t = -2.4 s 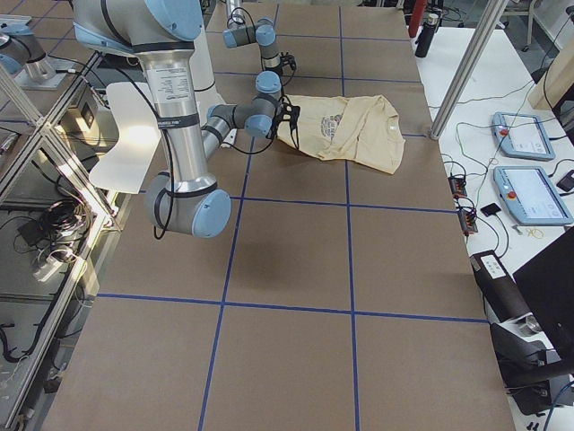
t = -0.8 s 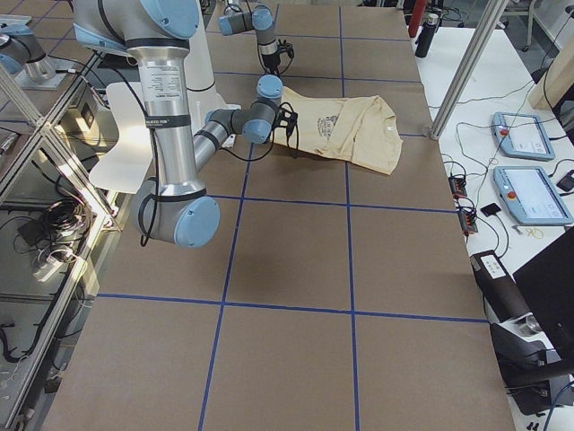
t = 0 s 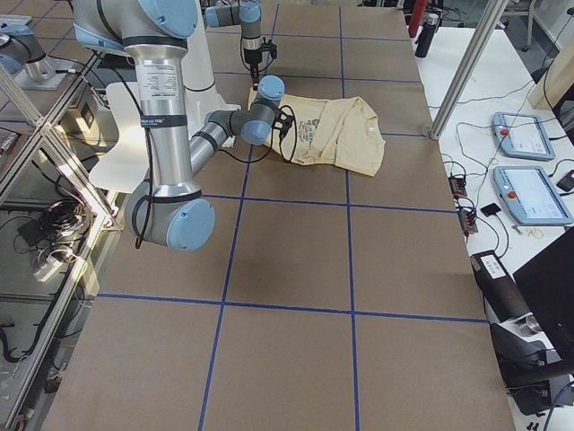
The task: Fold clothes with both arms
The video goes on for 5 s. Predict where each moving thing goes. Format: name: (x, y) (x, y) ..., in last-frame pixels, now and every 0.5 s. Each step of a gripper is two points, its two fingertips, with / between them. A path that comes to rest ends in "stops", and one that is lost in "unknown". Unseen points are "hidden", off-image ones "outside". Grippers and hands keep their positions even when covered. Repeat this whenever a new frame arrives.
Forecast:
pale yellow T-shirt: (323, 131) (334, 132) (343, 133) (346, 134) stops
robot's left gripper: (257, 90)/(257, 90) (284, 78)/(284, 78) (312, 72)/(312, 72) (337, 72)/(337, 72) (351, 78)/(351, 78) (356, 86)/(356, 86) (357, 88)/(357, 89) (361, 92)/(361, 92) (363, 95)/(363, 95) (362, 92)/(366, 96) (363, 83)/(369, 89)
robot's right gripper: (258, 137)/(258, 137) (291, 128)/(291, 129) (323, 123)/(322, 123) (343, 126)/(343, 126) (354, 129)/(354, 129) (365, 134)/(364, 134) (371, 139)/(371, 139) (374, 142)/(374, 142) (374, 147)/(374, 147) (376, 146)/(373, 151) (375, 139)/(367, 156)

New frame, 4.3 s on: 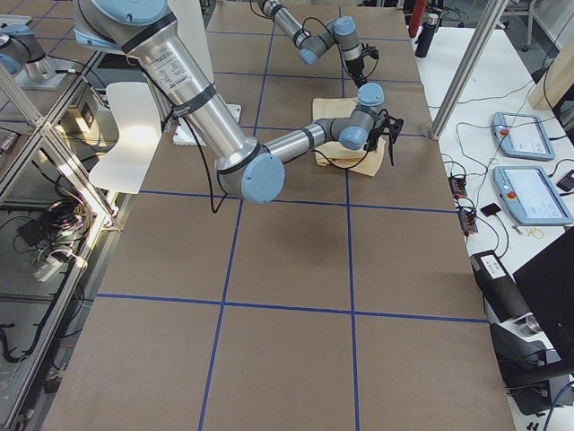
pale yellow T-shirt: (348, 135) (348, 135) (348, 135) (348, 135) (348, 135) (348, 135) (348, 135) (343, 134) (327, 134) (312, 133) (301, 132)
robot's left gripper: (363, 94)/(365, 96) (362, 87)/(368, 93) (359, 77)/(365, 82) (353, 70)/(359, 74) (352, 68)/(358, 73) (351, 68)/(357, 73) (350, 68)/(356, 73) (350, 68)/(356, 73) (351, 68)/(356, 73) (349, 65)/(355, 70) (347, 64)/(353, 70)
robot's right gripper: (374, 148)/(374, 148) (378, 141)/(371, 155) (358, 139)/(350, 158) (325, 146)/(317, 164) (321, 152)/(313, 169) (325, 149)/(317, 166) (326, 152)/(318, 168) (324, 157)/(321, 163) (315, 152)/(315, 153) (282, 129)/(281, 130) (257, 117)/(256, 120)

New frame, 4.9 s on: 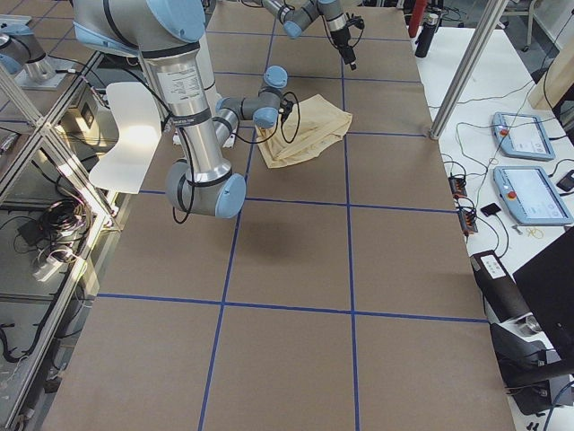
pale yellow T-shirt: (301, 132) (301, 132) (301, 132) (301, 132) (301, 132) (301, 132) (301, 132) (301, 132) (305, 132) (312, 131) (318, 131)
robot's left gripper: (348, 64)/(354, 69) (345, 65)/(351, 70) (327, 73)/(332, 75) (314, 90)/(320, 94) (316, 93)/(321, 98) (318, 94)/(323, 99) (318, 95)/(322, 99) (320, 98)/(321, 99) (322, 98)/(323, 98) (336, 100)/(336, 100) (354, 103)/(354, 104)
robot's right gripper: (261, 120)/(261, 121) (263, 108)/(256, 121) (302, 103)/(294, 122) (319, 104)/(312, 124) (321, 104)/(314, 124) (321, 105)/(314, 125) (322, 105)/(315, 125) (323, 106)/(316, 126) stops

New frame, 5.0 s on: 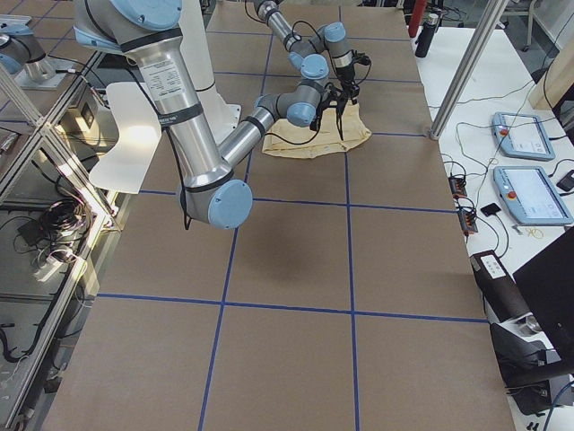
robot's left gripper: (354, 103)/(354, 103) (364, 107)/(364, 108) (366, 104)/(370, 106) (356, 83)/(363, 88) (344, 67)/(350, 72) (343, 65)/(348, 70) (342, 67)/(347, 72) stops
robot's right gripper: (324, 109)/(317, 129) (325, 111)/(318, 131) (323, 114)/(316, 133) (314, 119)/(311, 138) (295, 122)/(296, 137) (288, 132)/(292, 144) (288, 139)/(292, 150) (292, 147)/(297, 158) (296, 156)/(303, 167) (312, 131)/(318, 143) (324, 127)/(331, 140)

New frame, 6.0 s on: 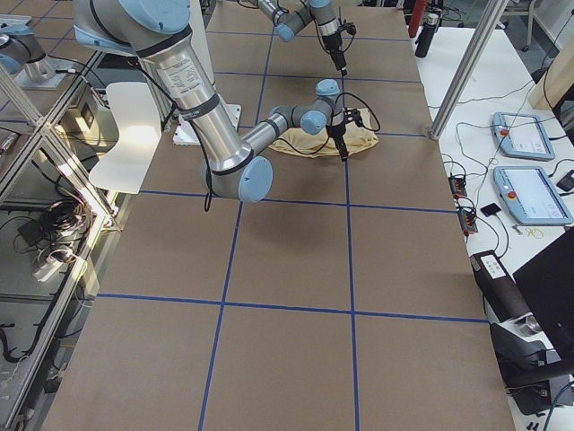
robot's left gripper: (340, 70)/(345, 75) (340, 70)/(344, 75) (340, 70)/(344, 75) (327, 72)/(333, 73) (298, 89)/(304, 87) (284, 101)/(290, 101) (279, 109)/(285, 110) (280, 111)/(285, 112) stops
robot's right gripper: (338, 147)/(344, 160) (346, 148)/(352, 161) (351, 125)/(356, 140) (324, 117)/(323, 136) (306, 122)/(303, 141) (303, 124)/(299, 143) (303, 122)/(299, 142) (303, 123)/(299, 142) (303, 123)/(299, 143) (297, 123)/(291, 142) (288, 123)/(280, 140)

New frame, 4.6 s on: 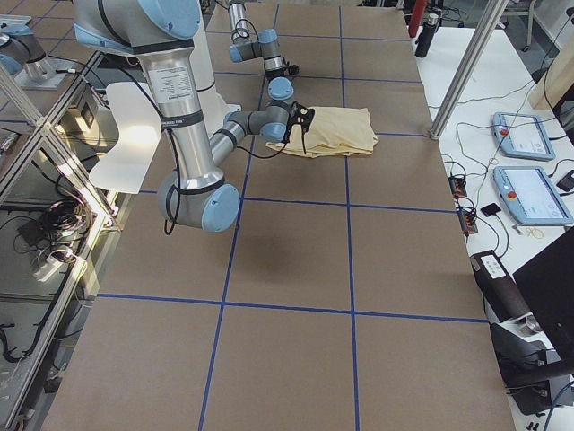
robot's left gripper: (284, 112)/(284, 112) (284, 112)/(284, 112) (284, 112)/(284, 112) (284, 112)/(284, 112) (284, 112)/(284, 112) (284, 112)/(284, 112) (284, 112)/(284, 112) (284, 111)/(284, 111) (276, 110)/(277, 110) (272, 107)/(272, 107) (295, 100)/(295, 100)
robot's right gripper: (296, 123)/(288, 141) (288, 124)/(279, 140) (288, 129)/(279, 145) (287, 135)/(278, 149) (286, 137)/(277, 152) (286, 138)/(278, 151) (285, 141)/(284, 143) (283, 140)/(283, 141) (271, 138)/(271, 139) (275, 135)/(274, 136) (295, 130)/(295, 131)

